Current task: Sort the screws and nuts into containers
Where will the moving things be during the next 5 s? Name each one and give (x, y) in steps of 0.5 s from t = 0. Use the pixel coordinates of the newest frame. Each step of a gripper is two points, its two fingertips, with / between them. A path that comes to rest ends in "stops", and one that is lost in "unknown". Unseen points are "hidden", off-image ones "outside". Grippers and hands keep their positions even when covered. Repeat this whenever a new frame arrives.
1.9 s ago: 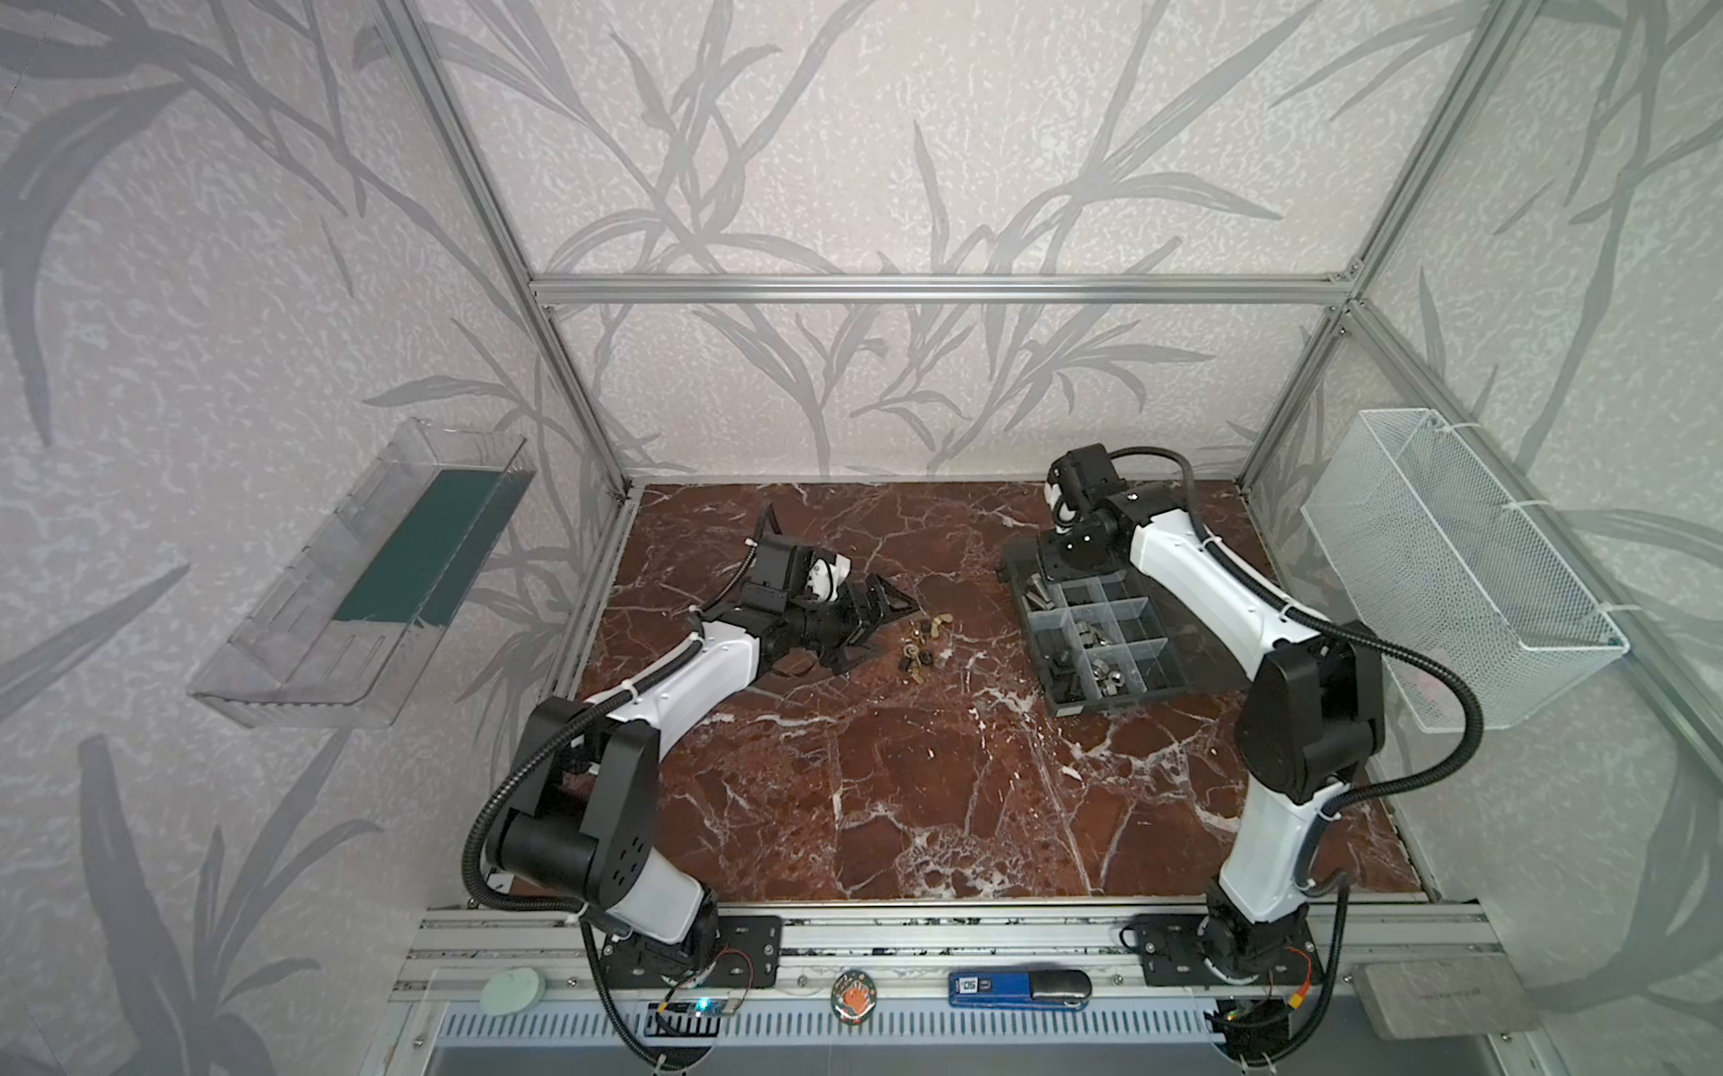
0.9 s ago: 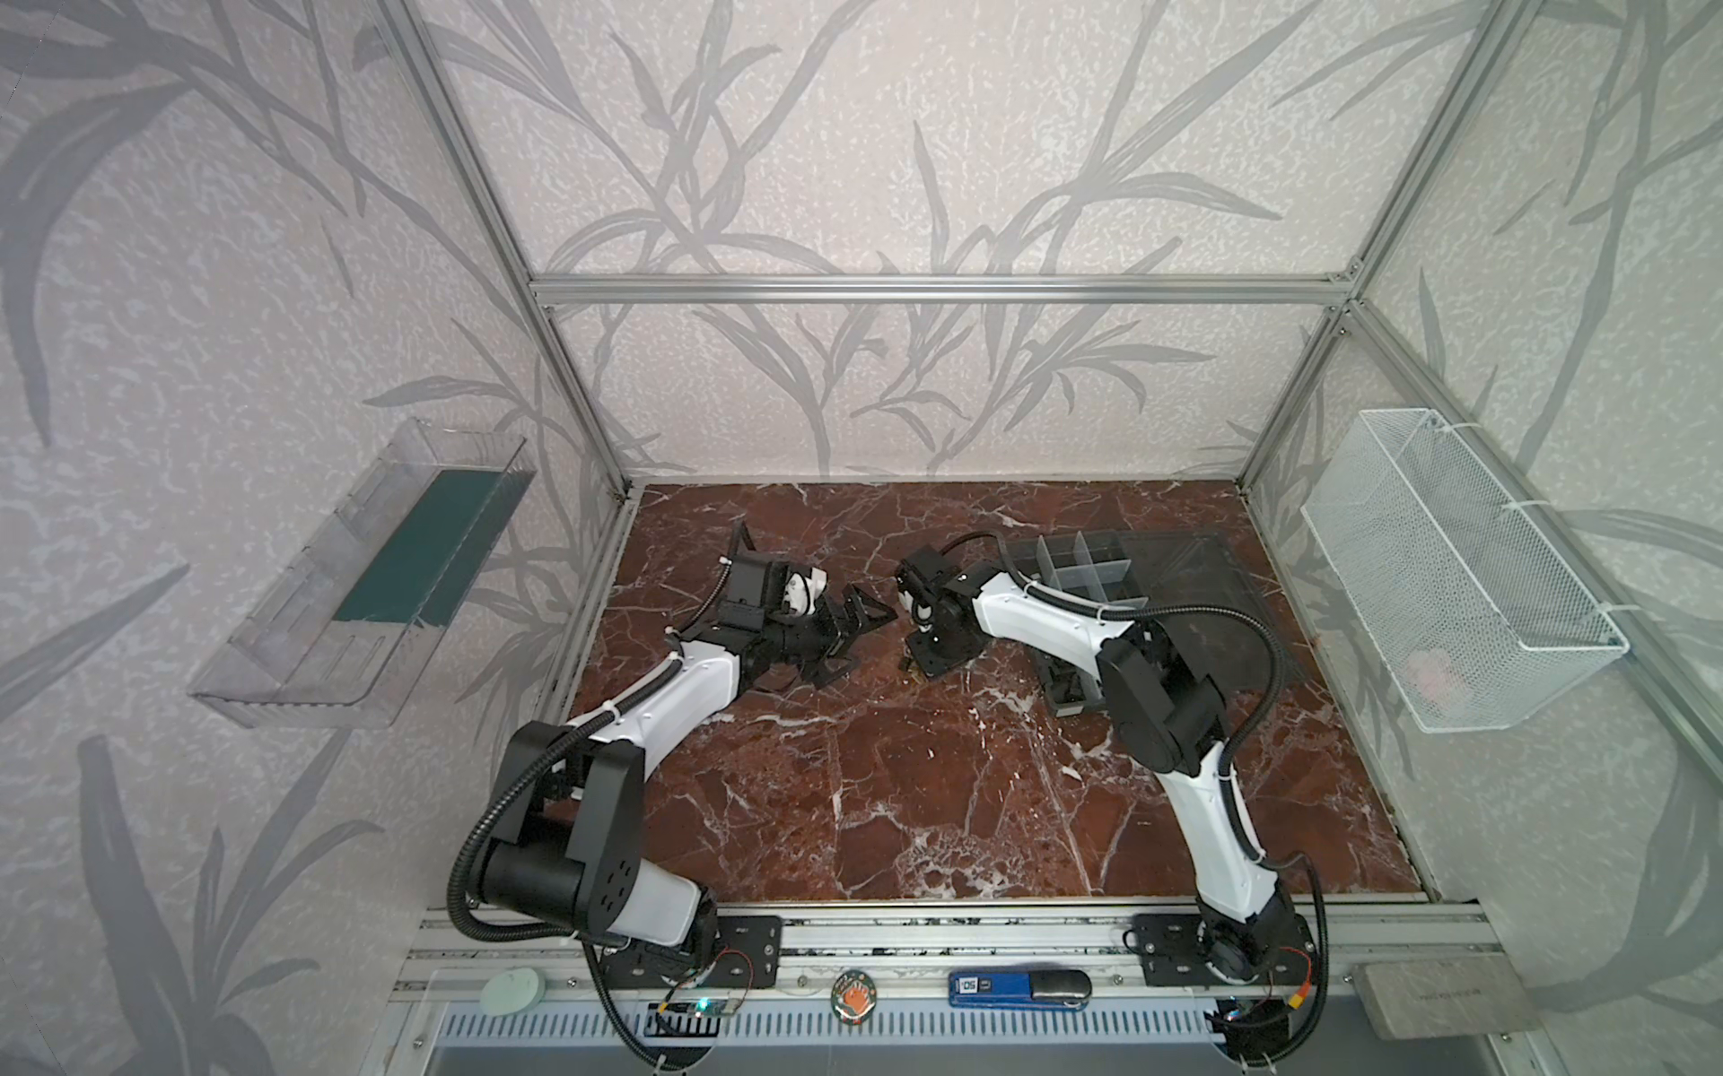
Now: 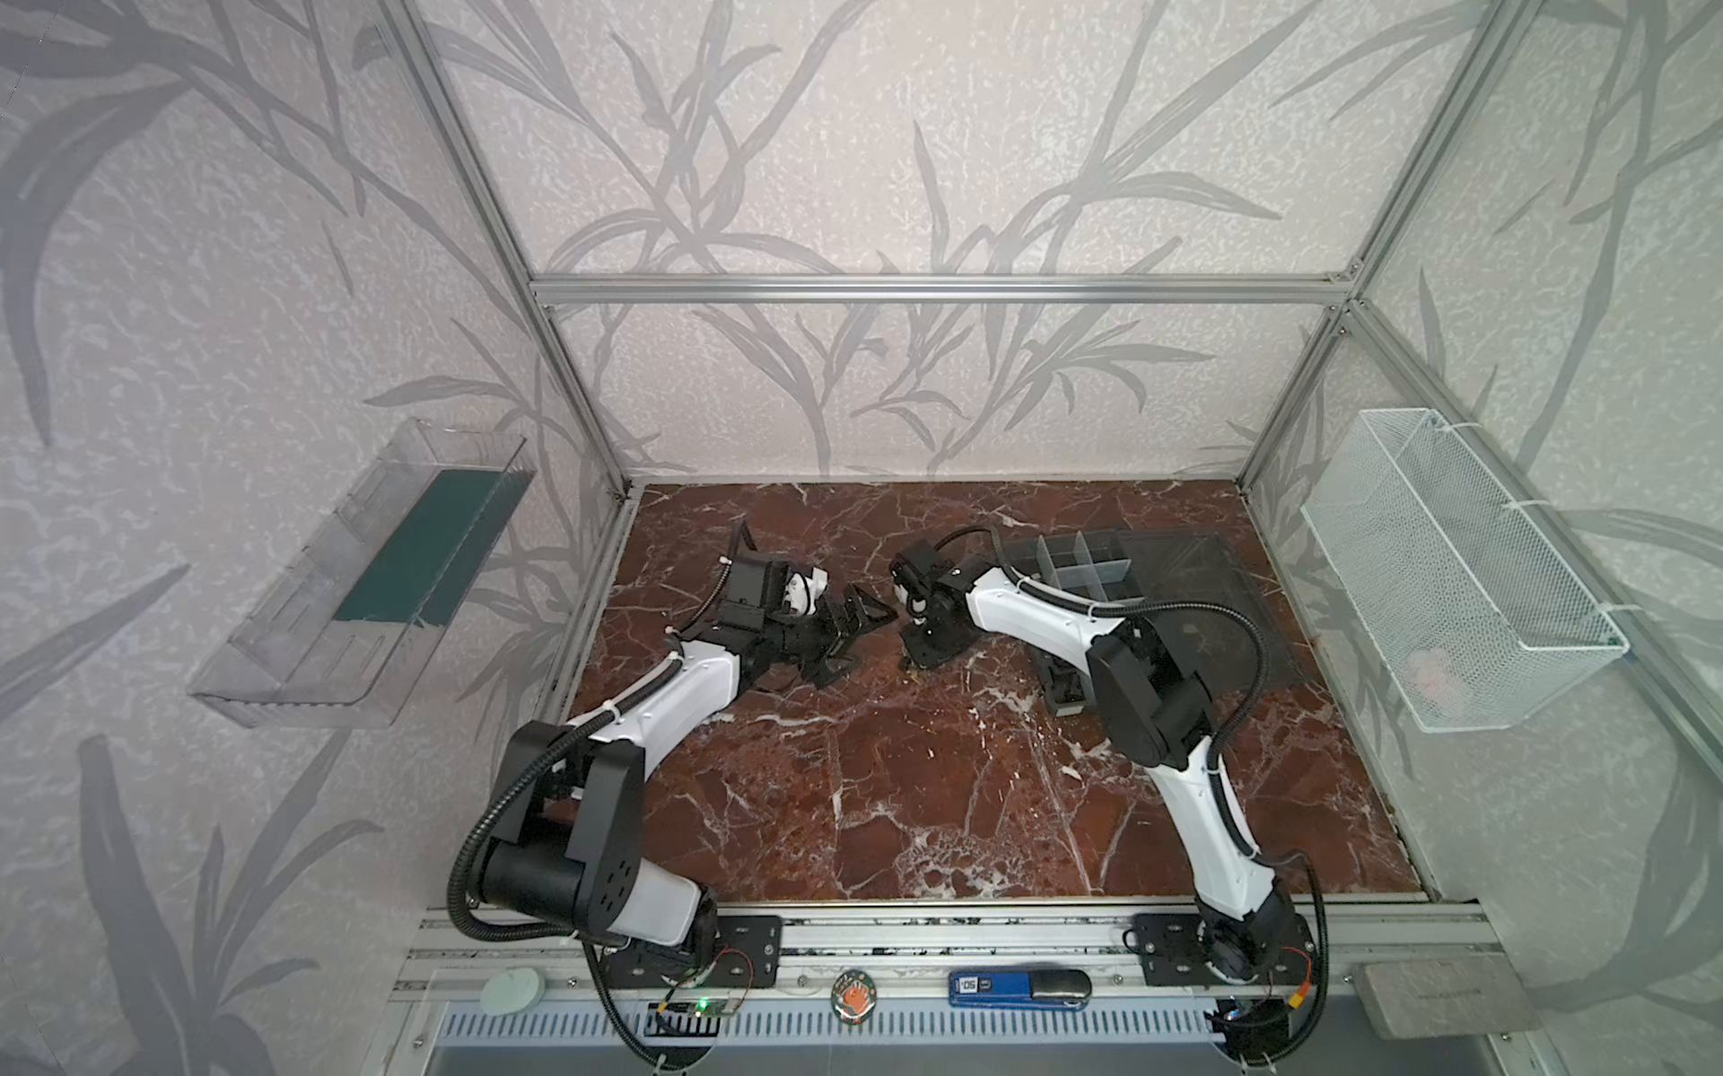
robot's left gripper: (862, 658)/(895, 615) (890, 649)/(926, 609) (931, 628)/(970, 593) (933, 627)/(973, 592) (926, 629)/(967, 594) (872, 640)/(908, 599) (831, 660)/(860, 613) stops
robot's right gripper: (923, 659)/(934, 654) (982, 599)/(994, 595) (1065, 578)/(1078, 577) (1074, 592)/(1089, 591) (1072, 590)/(1093, 589) (1006, 576)/(1035, 569) (897, 665)/(922, 653) (875, 678)/(897, 667) (892, 670)/(914, 660) (912, 660)/(935, 651) (928, 650)/(949, 642)

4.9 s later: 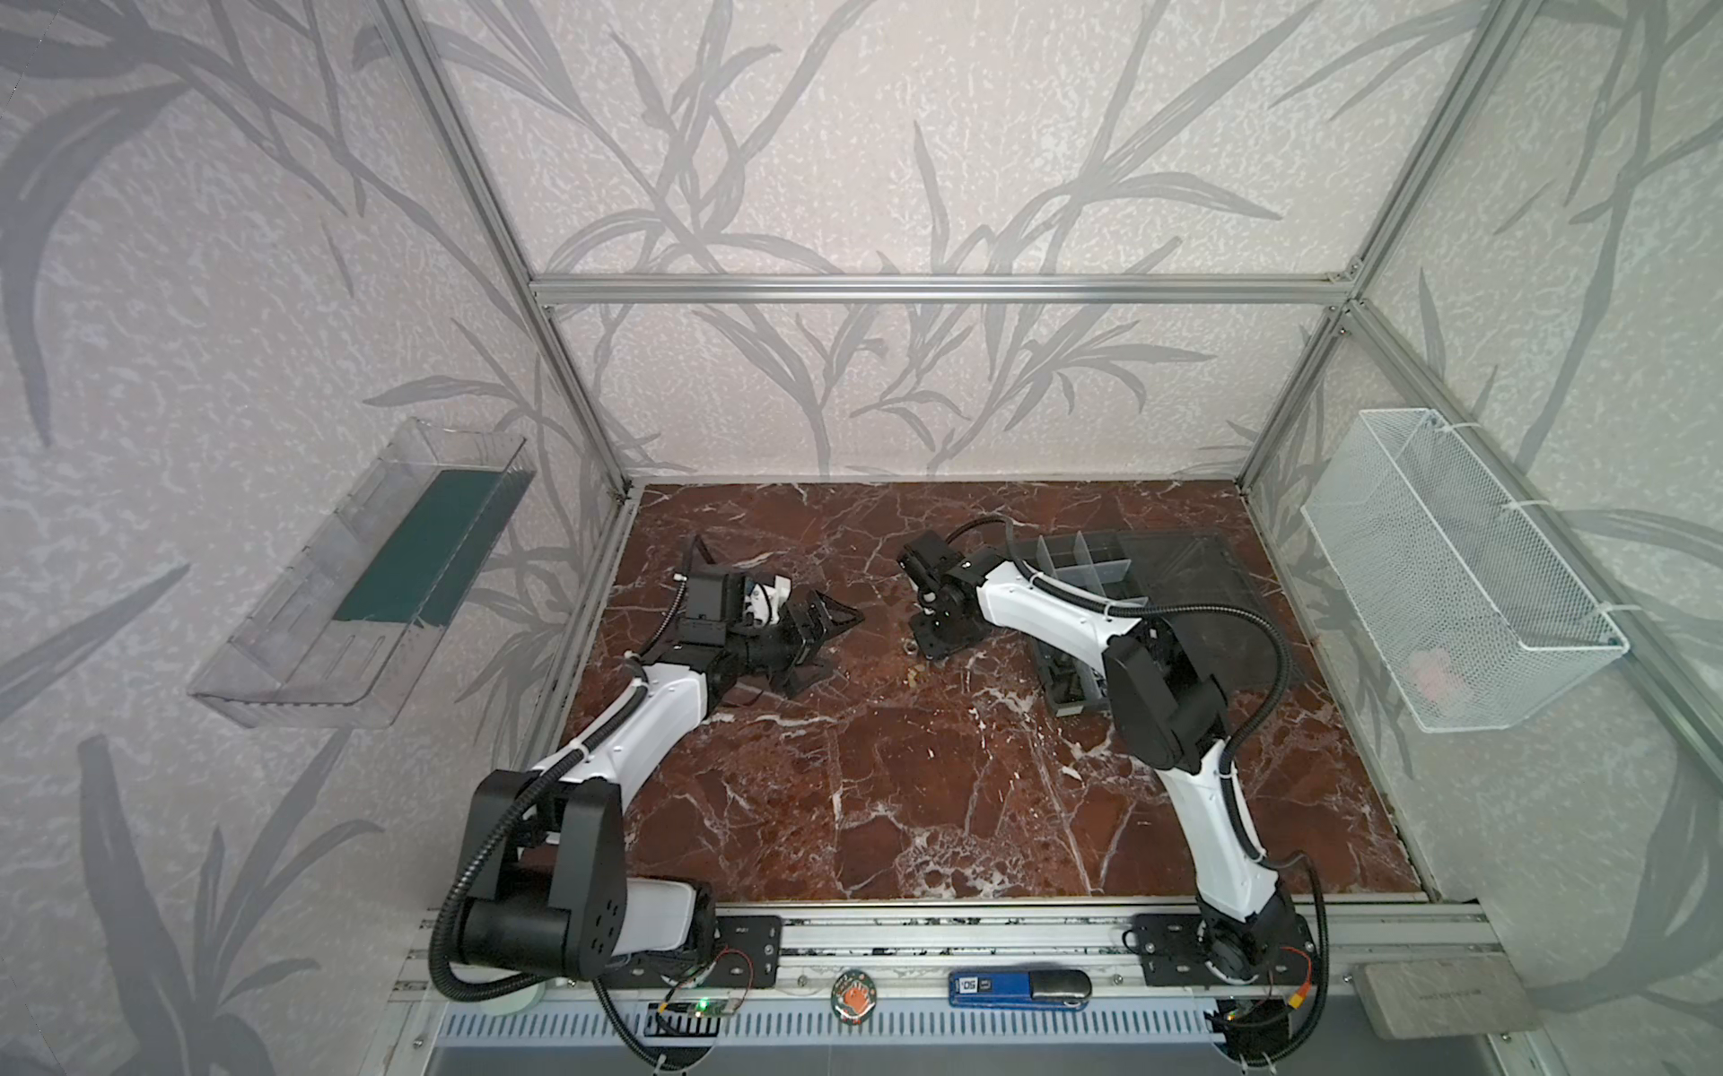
robot's left gripper: (835, 664)/(863, 618) (836, 662)/(865, 617) (836, 662)/(865, 617) (841, 652)/(872, 608) (885, 624)/(920, 584) (906, 624)/(944, 586) (906, 626)/(943, 588) (902, 629)/(939, 590) (868, 630)/(902, 588) (848, 647)/(877, 602) (848, 646)/(877, 600)
robot's right gripper: (928, 651)/(950, 643) (924, 654)/(944, 646) (926, 658)/(942, 652) (932, 652)/(945, 647) (1014, 579)/(1029, 576) (1077, 580)/(1092, 580) (1072, 583)/(1090, 583) (1066, 578)/(1091, 579) (987, 585)/(1021, 577) (909, 651)/(939, 639) (905, 646)/(927, 638)

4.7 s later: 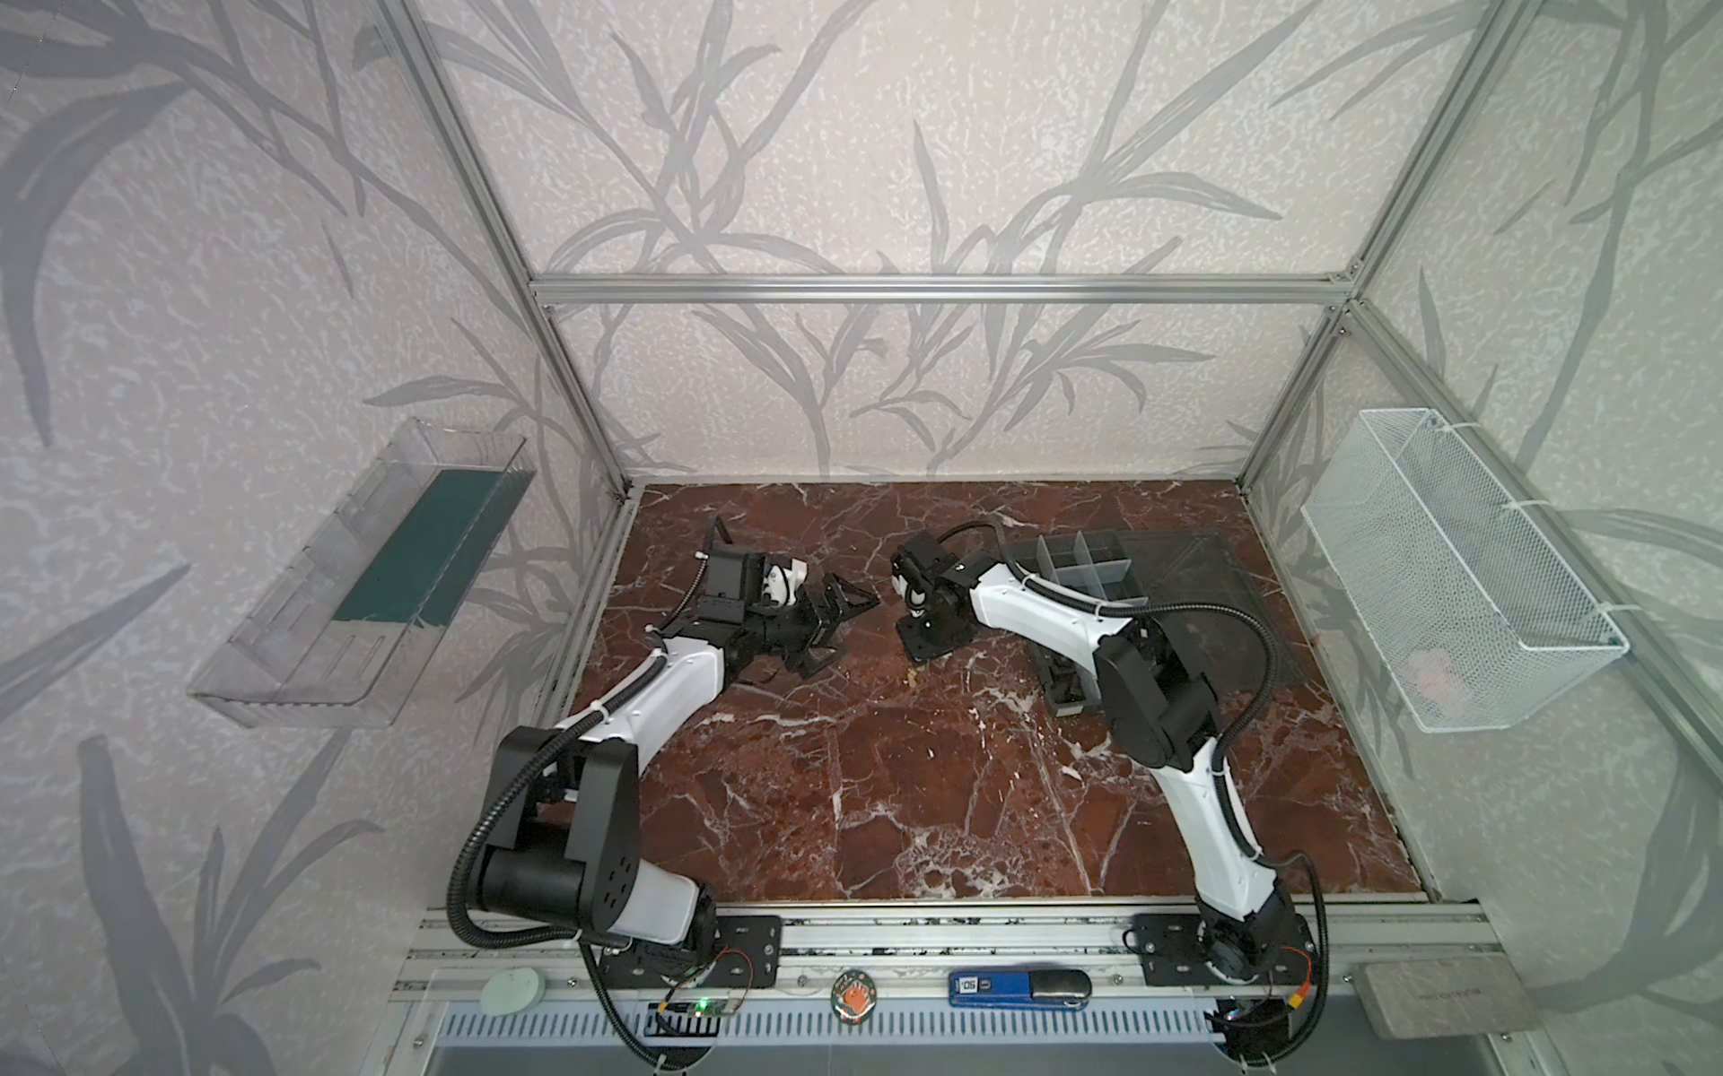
robot's left gripper: (848, 646)/(877, 601) (848, 645)/(877, 600) (848, 645)/(877, 600) (852, 647)/(882, 602) (865, 640)/(896, 597) (912, 608)/(948, 569) (931, 600)/(968, 563) (929, 606)/(967, 570) (916, 609)/(953, 572) (866, 638)/(898, 594) (860, 639)/(891, 596)
robot's right gripper: (907, 656)/(935, 645) (906, 644)/(925, 637) (915, 648)/(928, 643) (925, 654)/(934, 651) (944, 621)/(952, 619) (1056, 546)/(1066, 547) (1056, 542)/(1065, 543) (1054, 548)/(1071, 549) (1049, 536)/(1074, 537) (950, 617)/(980, 607) (923, 665)/(950, 656)

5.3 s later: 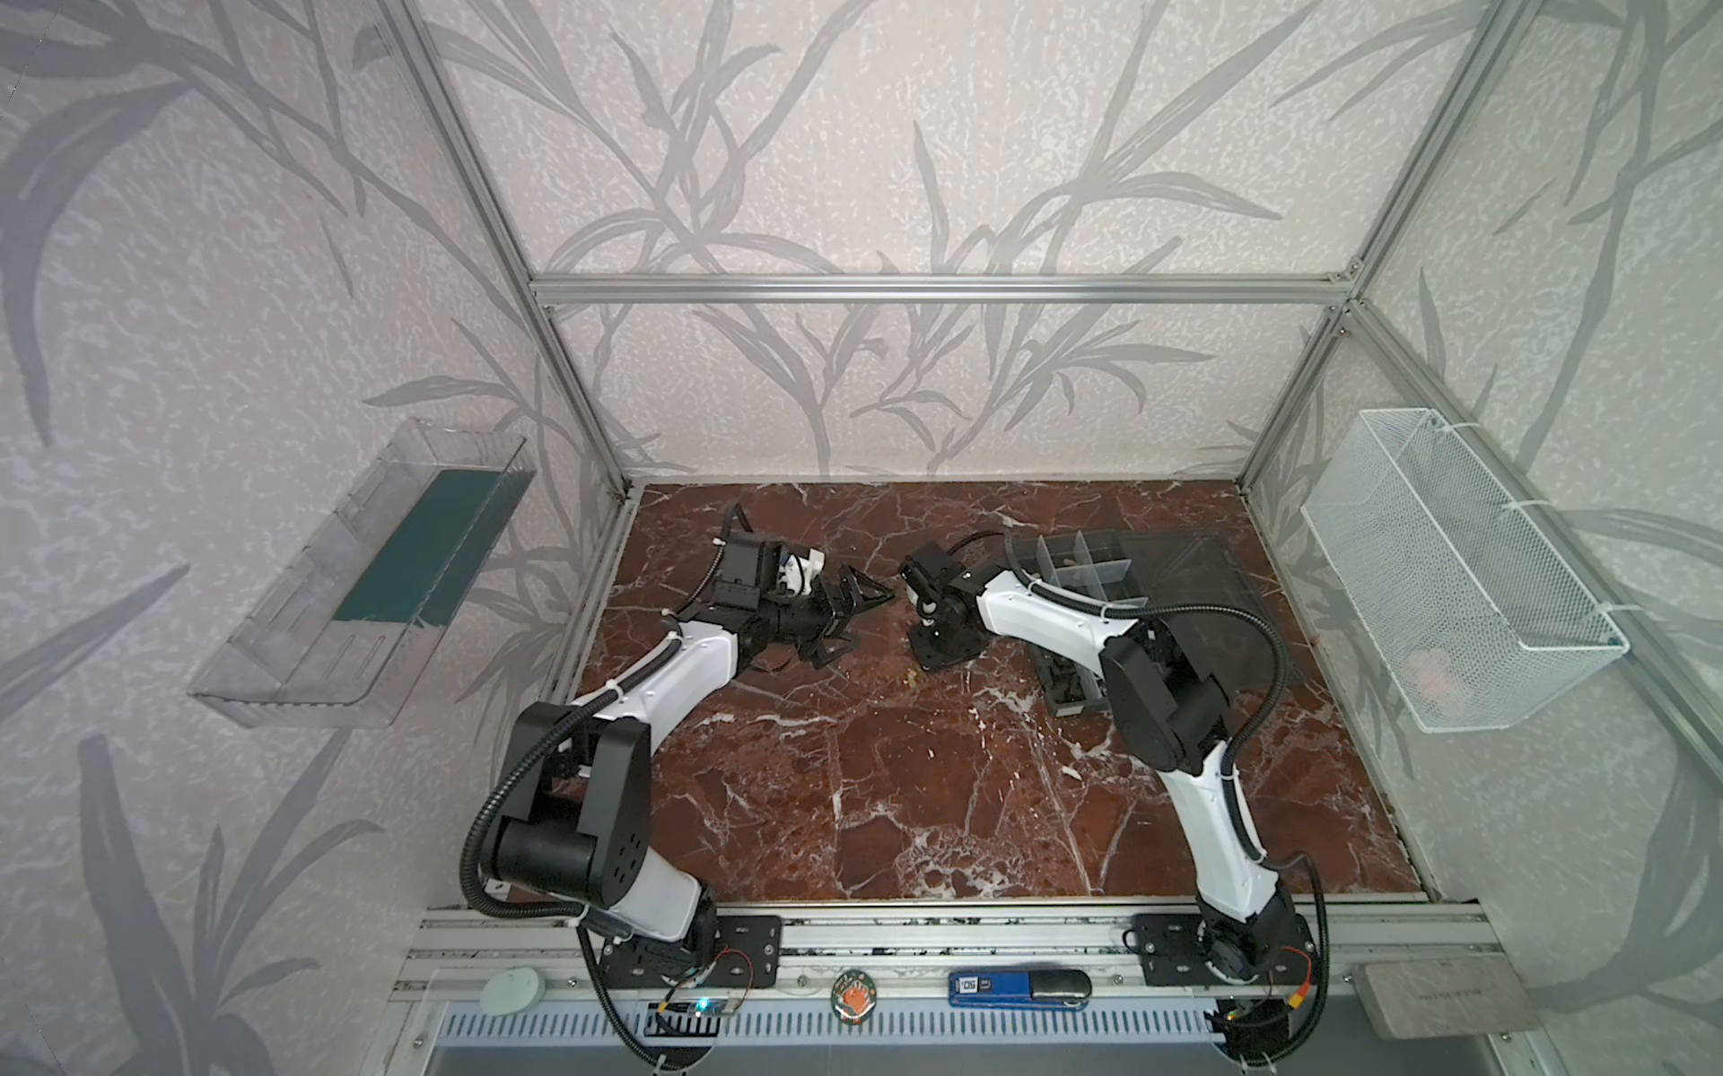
robot's left gripper: (861, 638)/(892, 595) (861, 638)/(892, 595) (869, 641)/(901, 598) (907, 630)/(944, 593) (913, 631)/(951, 594) (913, 632)/(951, 595) (917, 617)/(956, 580) (924, 603)/(963, 564) (926, 600)/(964, 562) (926, 600)/(964, 562) (898, 611)/(933, 570)
robot's right gripper: (921, 666)/(944, 659) (916, 660)/(930, 655) (940, 638)/(953, 634) (1077, 632)/(1092, 631) (1107, 664)/(1123, 663) (1106, 659)/(1122, 659) (1111, 650)/(1126, 650) (1104, 655)/(1119, 655) (1102, 664)/(1118, 664) (1095, 657)/(1126, 658) (991, 610)/(1020, 604)

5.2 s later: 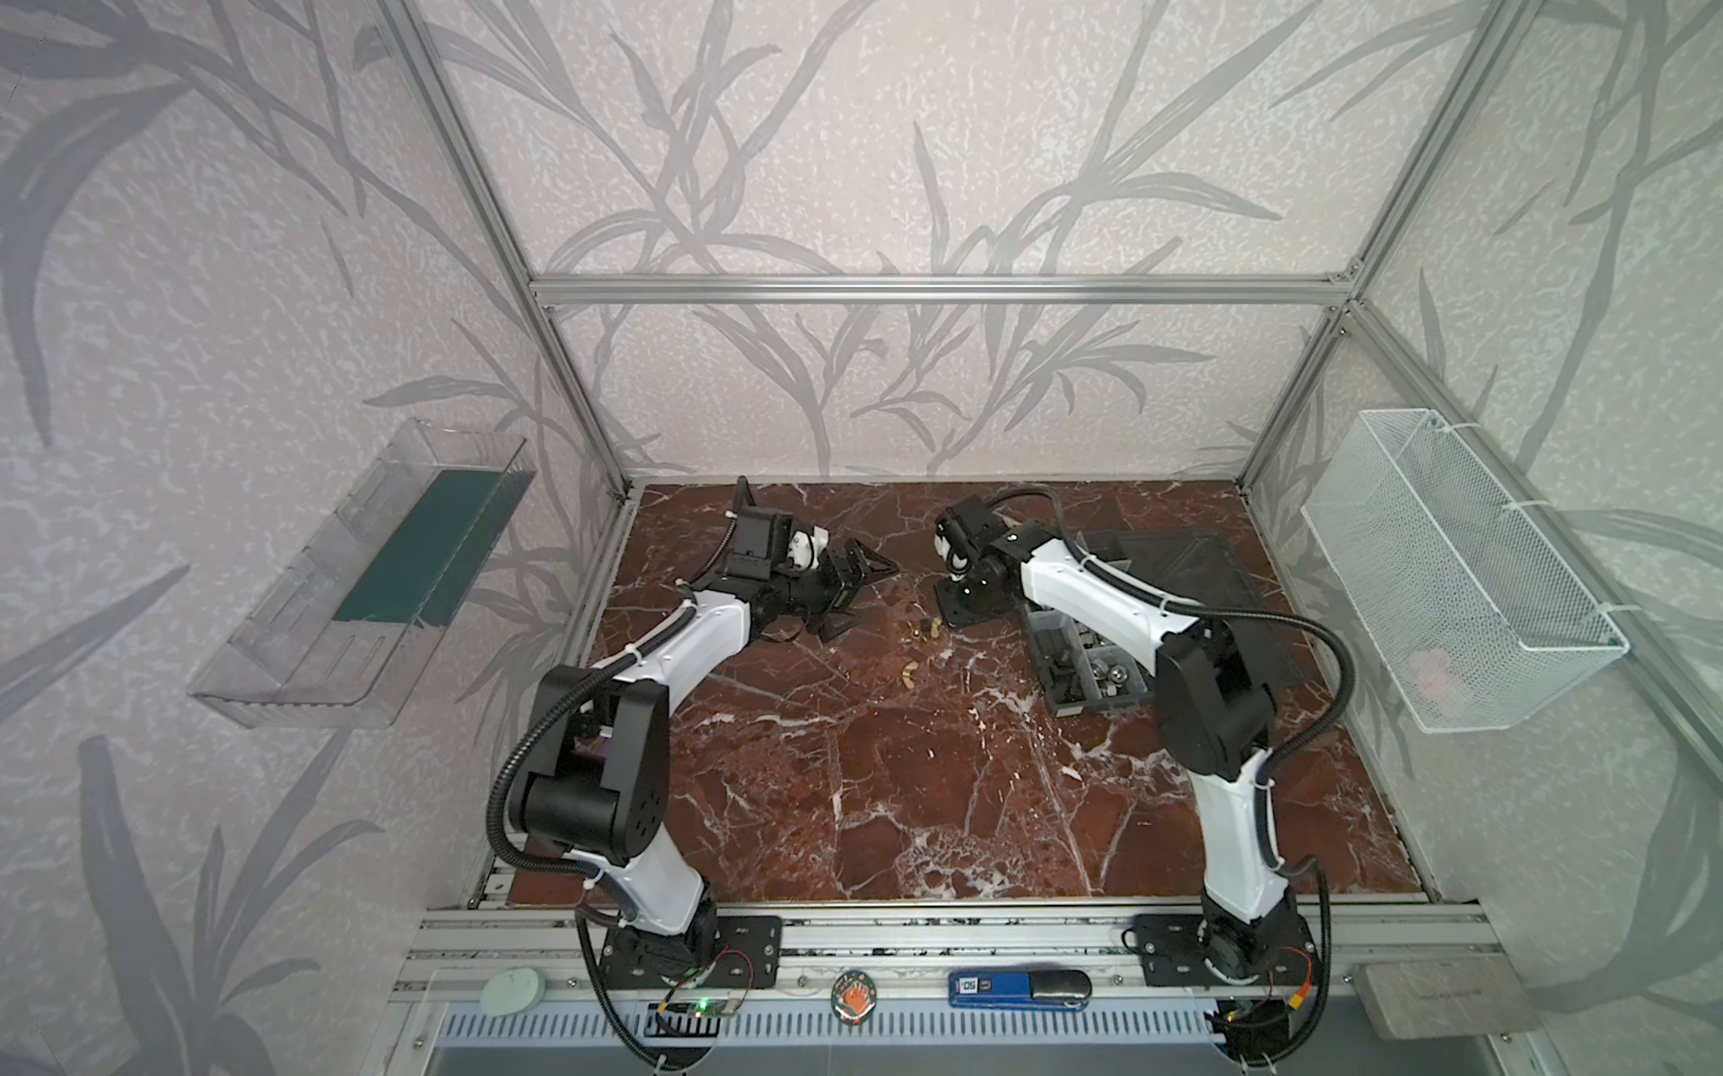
brass wing nut: (923, 632) (923, 632) (923, 632) hidden hidden hidden hidden (1077, 592) hidden hidden hidden
robot's left gripper: (868, 614)/(899, 569) (861, 620)/(890, 574) (862, 617)/(890, 573) (862, 618)/(890, 574) (866, 621)/(896, 577) (919, 608)/(955, 570) (923, 610)/(960, 573) (916, 611)/(954, 574) (879, 627)/(910, 584) (868, 627)/(896, 582) (867, 627)/(896, 583)
robot's right gripper: (944, 616)/(970, 610) (918, 622)/(933, 618) (915, 626)/(929, 622) (915, 626)/(927, 623) (932, 619)/(939, 617) (1053, 557)/(1061, 557) (1078, 576)/(1086, 576) (1064, 577)/(1086, 575) (955, 579)/(982, 573) (928, 617)/(949, 613) (928, 625)/(944, 622)

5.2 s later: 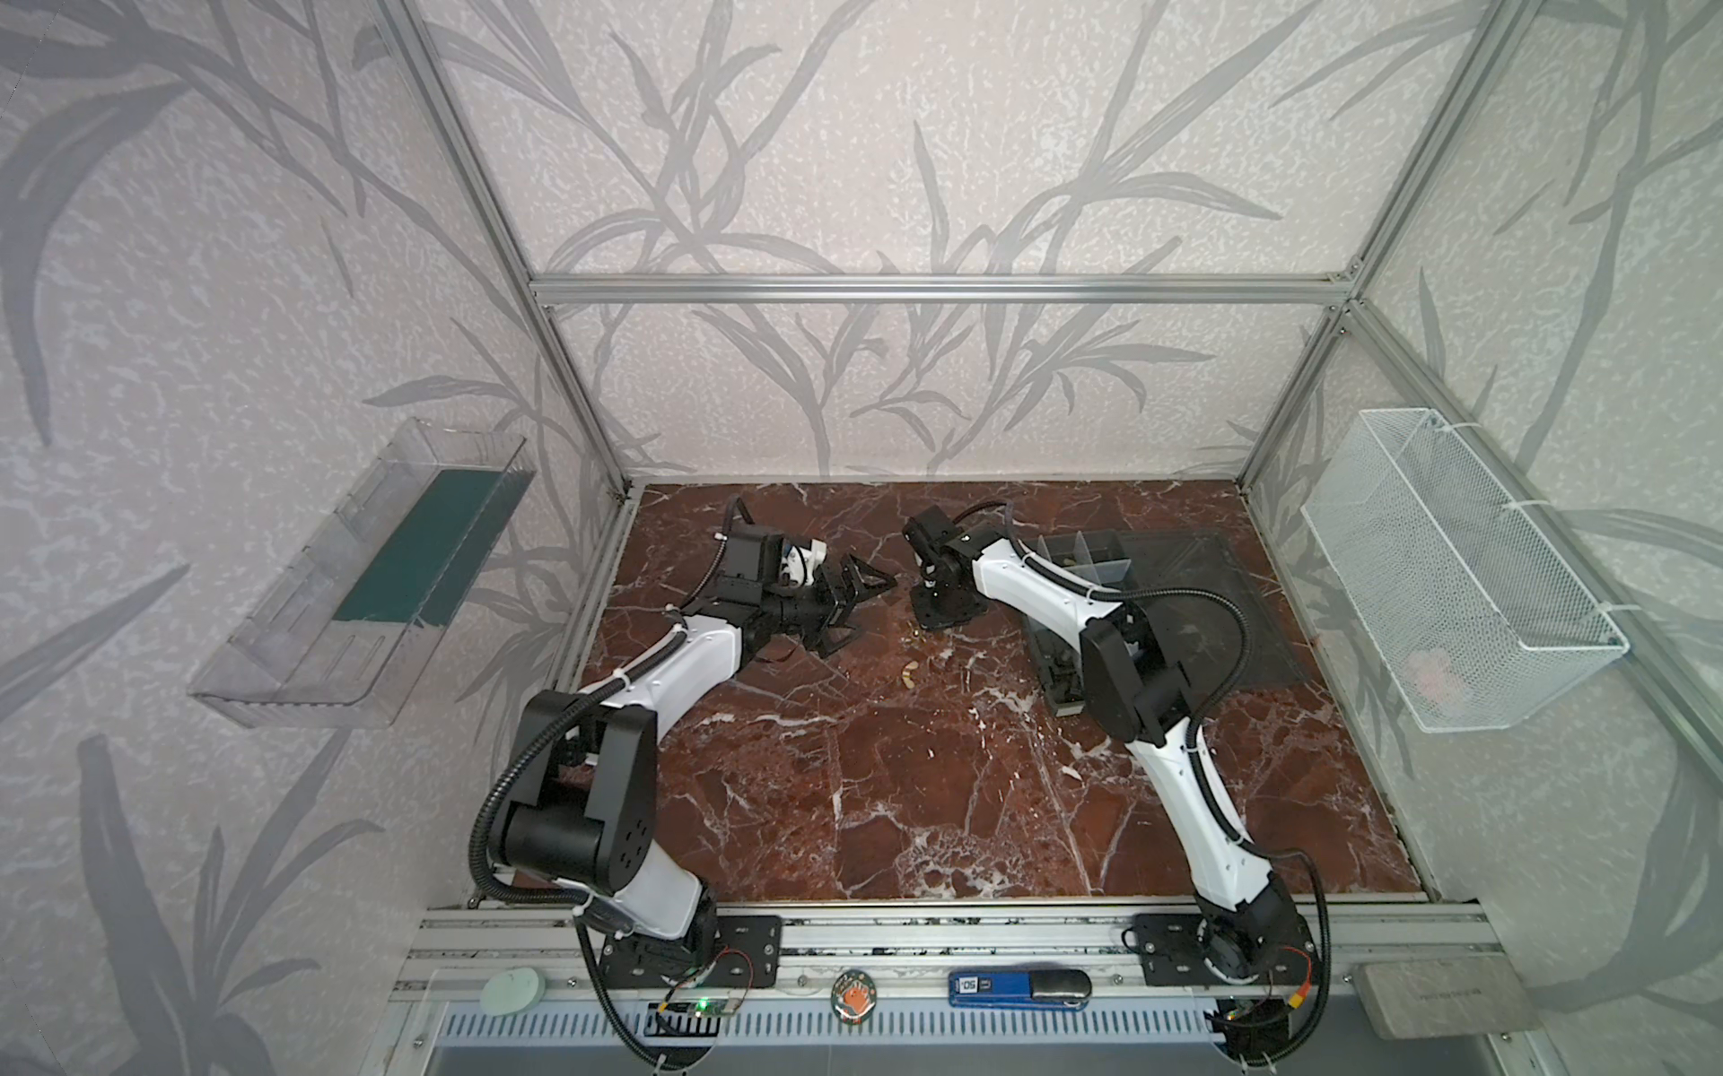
brass wing nut: (913, 635) (913, 635) (913, 635) (913, 635) (913, 635) (913, 635) (913, 635) hidden hidden hidden (1063, 557)
robot's left gripper: (867, 627)/(896, 583) (880, 621)/(910, 579) (907, 607)/(942, 569) (908, 611)/(943, 572) (896, 612)/(931, 572) (856, 635)/(884, 590) (850, 640)/(876, 594) (850, 641)/(876, 594) (889, 615)/(922, 577) (931, 610)/(968, 575) (928, 615)/(966, 580)
robot's right gripper: (932, 624)/(941, 623) (953, 600)/(961, 599) (1050, 528)/(1057, 528) (1058, 554)/(1070, 555) (1028, 545)/(1053, 543) (926, 607)/(948, 599) (895, 627)/(912, 620) (908, 628)/(910, 627) (983, 552)/(986, 551) (1059, 539)/(1062, 539) (1053, 538)/(1068, 538)

